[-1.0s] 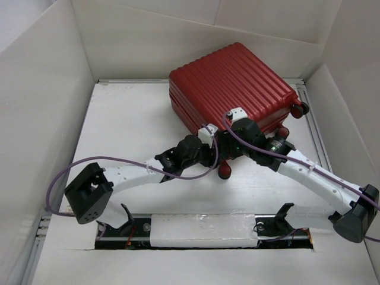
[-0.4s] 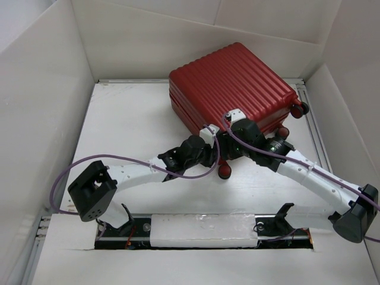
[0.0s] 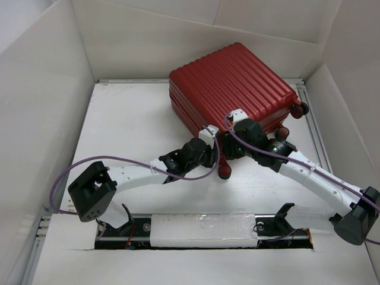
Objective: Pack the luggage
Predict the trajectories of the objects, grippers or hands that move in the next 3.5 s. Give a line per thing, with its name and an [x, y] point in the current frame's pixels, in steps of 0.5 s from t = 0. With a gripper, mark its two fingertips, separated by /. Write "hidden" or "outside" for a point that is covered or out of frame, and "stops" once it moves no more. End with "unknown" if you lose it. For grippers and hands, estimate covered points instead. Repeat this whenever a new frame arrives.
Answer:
robot's left gripper: [215, 153]/[217, 154] [185, 145]/[187, 145] [196, 152]/[197, 153] [215, 153]/[217, 153] [205, 145]/[207, 145] [183, 134]/[192, 133] [156, 139]/[174, 139] [125, 146]/[140, 147]
robot's right gripper: [224, 150]/[234, 146] [226, 151]/[237, 147] [226, 151]/[236, 147] [225, 151]/[236, 147] [225, 151]/[236, 147] [222, 153]/[233, 148] [233, 148]/[251, 139] [281, 162]/[291, 150]

